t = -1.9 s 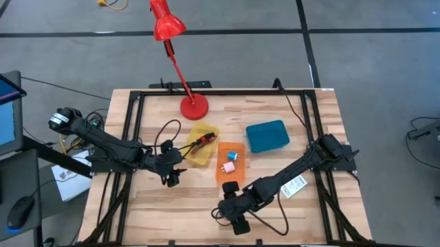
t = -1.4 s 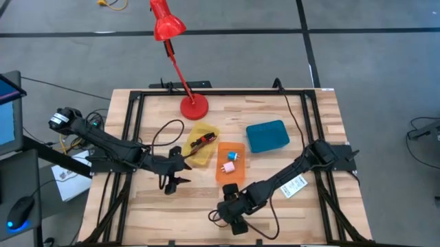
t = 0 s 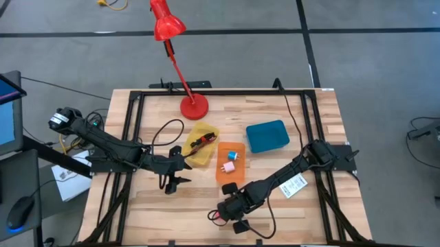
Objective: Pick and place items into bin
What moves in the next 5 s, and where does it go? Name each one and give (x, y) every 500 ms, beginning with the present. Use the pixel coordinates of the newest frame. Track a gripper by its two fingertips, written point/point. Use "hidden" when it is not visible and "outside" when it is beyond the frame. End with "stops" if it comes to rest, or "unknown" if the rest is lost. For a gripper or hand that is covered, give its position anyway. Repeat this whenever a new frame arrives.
hot pink plug adapter: (219, 215) (218, 215) hidden hidden hidden (210, 207) (205, 206) hidden hidden hidden (234, 174)
robot's right gripper: (228, 214)/(227, 210) (226, 213)/(223, 204) (221, 215)/(216, 205) (220, 219)/(214, 210) (220, 216)/(214, 207) (218, 212)/(215, 205) (206, 208)/(205, 201) (215, 185)/(216, 178) (238, 161)/(239, 154) (233, 165)/(235, 156) (230, 168)/(232, 160)

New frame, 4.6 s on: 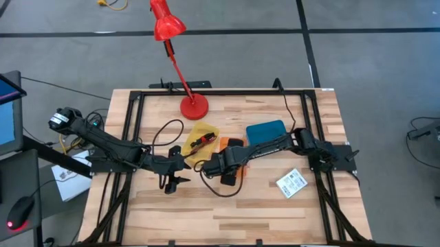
flat white box: (292, 183) (292, 183) (292, 183) (292, 183) (292, 183) (292, 183) (292, 183) (282, 182) (276, 181) stops
robot's left gripper: (192, 169)/(191, 180) (192, 169)/(191, 180) (192, 169)/(191, 180) (193, 169)/(193, 179) (197, 166)/(198, 175) (221, 182)/(220, 189) (237, 200)/(237, 200) (237, 196)/(237, 196) (238, 190)/(238, 190) (257, 192)/(257, 192) (265, 187)/(265, 187)
robot's right gripper: (231, 165)/(233, 157) (231, 169)/(232, 162) (239, 178)/(239, 173) (261, 153)/(263, 147) (284, 151)/(286, 146) (283, 169)/(285, 165) (290, 185)/(290, 185) (278, 196)/(278, 196) (256, 188)/(256, 188) (277, 196)/(277, 196) (280, 197)/(280, 197)

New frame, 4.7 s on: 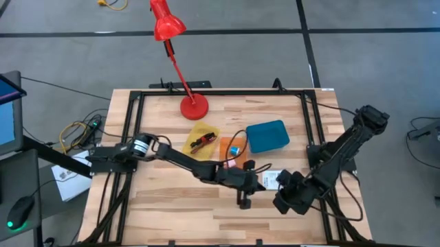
flat white box: (275, 180) (275, 180) (274, 180) (273, 181) (266, 184) stops
robot's left gripper: (265, 190)/(265, 190) (265, 182)/(265, 182) (265, 183)/(265, 183) (264, 182)/(264, 182) (261, 185)/(261, 185) (255, 193)/(255, 193) (254, 190)/(254, 190) (256, 197)/(256, 197) stops
robot's right gripper: (276, 196)/(276, 196) (285, 195)/(285, 195) (293, 180)/(293, 180) (288, 172)/(288, 172) (275, 177)/(275, 177) (272, 182)/(272, 182) (277, 181)/(277, 181) (281, 189)/(281, 189) (280, 191)/(280, 191) (281, 191)/(281, 191) (279, 194)/(279, 193)

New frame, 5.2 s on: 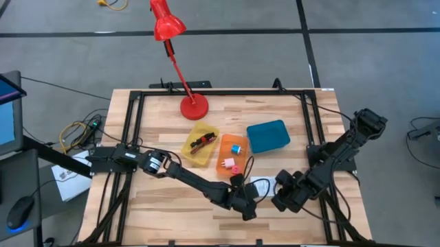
flat white box: (263, 187) (261, 189) (255, 191) (256, 191) (258, 193) (259, 181) (262, 159) (268, 136) (269, 134) (266, 136) (264, 137)
robot's left gripper: (252, 195)/(252, 195) (250, 200)/(250, 200) (247, 201)/(247, 201) (245, 201)/(245, 201) (246, 201)/(246, 201) (242, 188)/(242, 188) (214, 146)/(214, 146) (191, 126)/(191, 126) (191, 125)/(191, 125) (191, 129)/(191, 129) (191, 129)/(191, 129)
robot's right gripper: (278, 194)/(280, 192) (273, 189)/(280, 183) (265, 190)/(270, 183) (261, 192)/(267, 186) (260, 195)/(262, 191) (258, 193)/(259, 192) (263, 156)/(264, 155) (271, 135)/(273, 134) (272, 137)/(273, 136) (269, 136)/(270, 132) (267, 141)/(269, 132)

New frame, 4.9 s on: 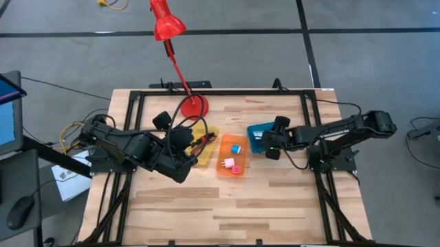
robot's left gripper: (191, 129)/(191, 129) (181, 128)/(181, 128) (134, 118)/(134, 118) (158, 142)/(158, 142) (142, 140)/(142, 140) (157, 163)/(157, 163) (157, 174)/(157, 174) (163, 174)/(163, 174) stops
robot's right gripper: (267, 139)/(270, 131) (276, 146)/(278, 134) (283, 138)/(285, 125) (282, 166)/(277, 154) (290, 163)/(285, 151) (284, 165)/(279, 154) (284, 166)/(279, 155) stops

